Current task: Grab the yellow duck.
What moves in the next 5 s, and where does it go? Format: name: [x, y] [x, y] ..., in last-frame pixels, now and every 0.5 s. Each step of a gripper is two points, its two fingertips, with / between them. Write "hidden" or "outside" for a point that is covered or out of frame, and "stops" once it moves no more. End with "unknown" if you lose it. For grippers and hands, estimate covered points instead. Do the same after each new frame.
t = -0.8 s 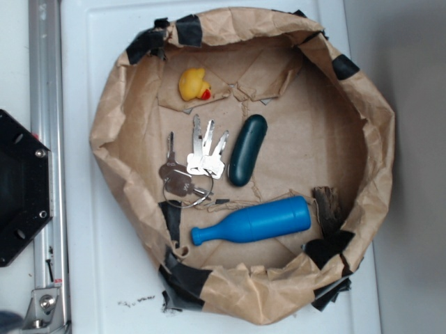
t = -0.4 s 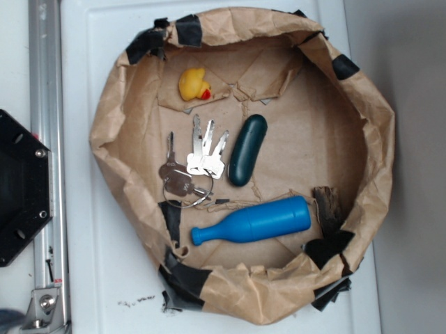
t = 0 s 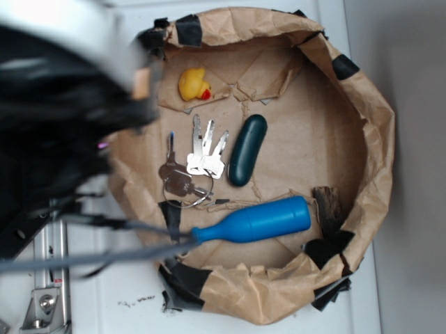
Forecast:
robot's right gripper: [124, 63]/[112, 160] [261, 68]/[231, 138] [262, 116]/[216, 167] [239, 93]/[193, 141] [236, 95]/[190, 140] [233, 91]/[190, 131] [226, 77]/[191, 112] [218, 73]/[191, 100] [209, 66]/[183, 96] [265, 74]/[241, 121] [275, 104]/[272, 156]

